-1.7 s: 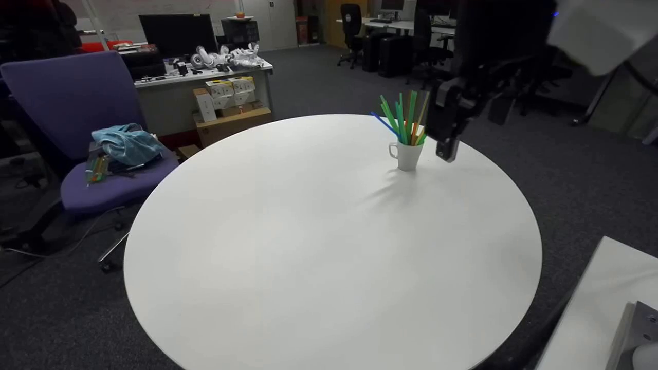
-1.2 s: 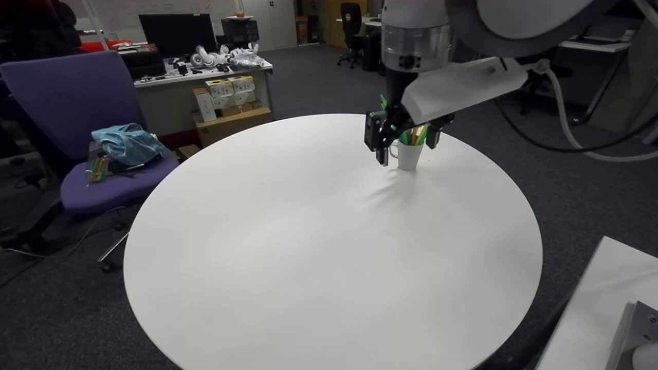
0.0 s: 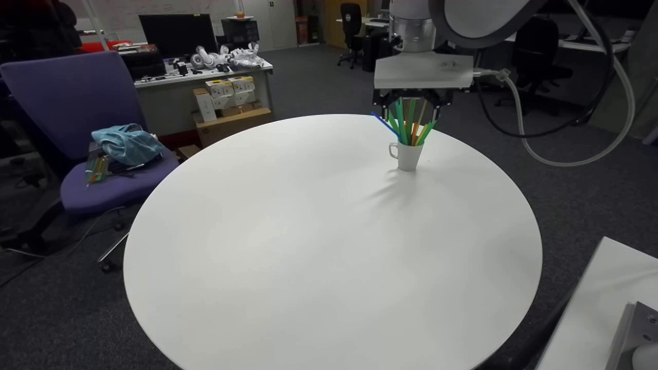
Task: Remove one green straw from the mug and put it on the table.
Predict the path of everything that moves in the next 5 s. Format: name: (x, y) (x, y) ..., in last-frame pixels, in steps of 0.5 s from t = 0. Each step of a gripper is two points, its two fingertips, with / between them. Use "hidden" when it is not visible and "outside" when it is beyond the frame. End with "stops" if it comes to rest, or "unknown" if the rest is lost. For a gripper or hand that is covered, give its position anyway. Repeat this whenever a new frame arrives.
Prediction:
gripper: (430, 120)/(388, 119) (440, 126)/(404, 116) (469, 123)/(443, 108) (454, 123)/(441, 103) (414, 128)/(403, 105) (413, 134)/(398, 114) (444, 126)/(424, 109) (440, 126)/(426, 114) (438, 125)/(428, 117) (441, 125)/(428, 115) (437, 120)/(436, 119)

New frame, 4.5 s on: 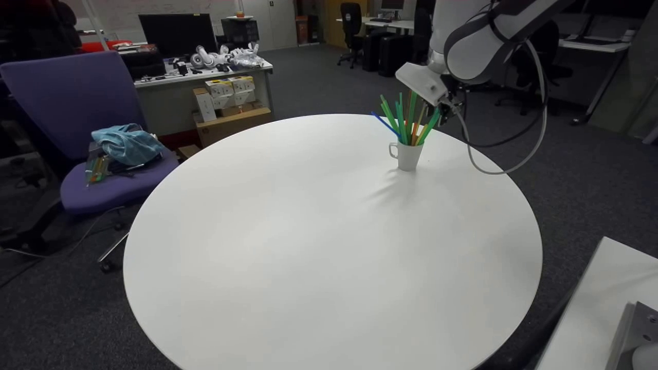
green straw: (421, 140) (419, 132) (413, 121) (381, 94) (352, 77) (349, 125) (346, 172) (342, 216) (348, 238) (360, 236) (360, 237)
gripper: (441, 124)/(429, 115) (436, 120)/(436, 119) (426, 81)/(426, 81) (412, 19)/(412, 18) (372, 51)/(371, 51) (365, 97)/(365, 97) (363, 127)/(363, 127) (371, 210)/(370, 210) (391, 233)/(391, 233) (413, 234)/(405, 234) (424, 228)/(397, 228)

